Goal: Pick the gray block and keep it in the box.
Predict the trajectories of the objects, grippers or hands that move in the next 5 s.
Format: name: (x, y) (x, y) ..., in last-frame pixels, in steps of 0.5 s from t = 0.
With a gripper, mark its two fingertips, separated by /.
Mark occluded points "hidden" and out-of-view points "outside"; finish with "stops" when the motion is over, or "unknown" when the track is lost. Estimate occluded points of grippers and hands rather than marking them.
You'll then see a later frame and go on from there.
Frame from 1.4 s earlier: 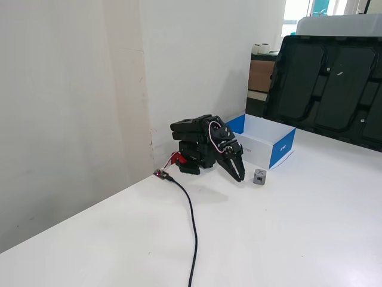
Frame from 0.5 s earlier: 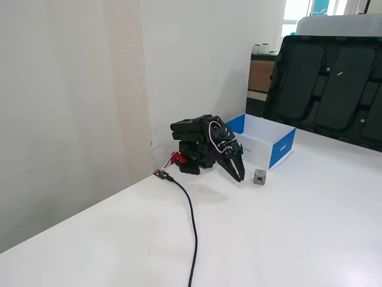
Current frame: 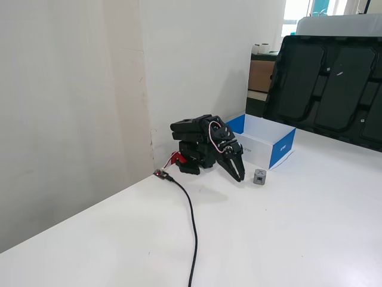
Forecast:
gripper: (242, 182)/(242, 182) (242, 182)/(242, 182) (243, 181)/(243, 181) (246, 176)/(246, 176) (253, 161)/(253, 161) (254, 161)/(254, 161) (257, 160)/(260, 160) (252, 166)/(268, 168) (254, 170)/(270, 173) (253, 174)/(268, 177) (252, 176)/(264, 179)

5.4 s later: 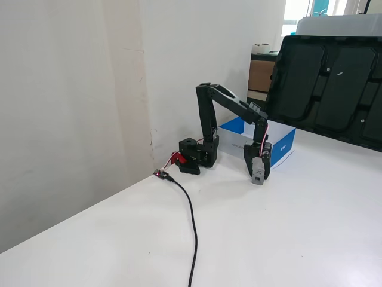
gray block: (258, 177) (263, 169) (263, 155) (264, 141) (264, 128) (263, 139) (263, 146) stops
gripper: (253, 176)/(261, 179) (259, 168)/(268, 170) (267, 147)/(276, 147) (261, 134)/(269, 132) (257, 131)/(264, 129) (257, 131)/(266, 128) (256, 133)/(263, 131) (266, 143)/(268, 142) (267, 157)/(267, 157) (262, 170)/(262, 170) (258, 173)/(258, 173)

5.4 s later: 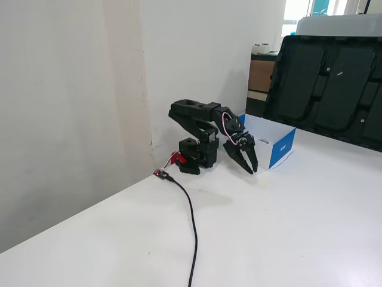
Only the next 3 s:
gripper: (254, 173)/(254, 173) (250, 174)/(250, 174) (244, 178)/(244, 178) (242, 180)/(242, 180) stops

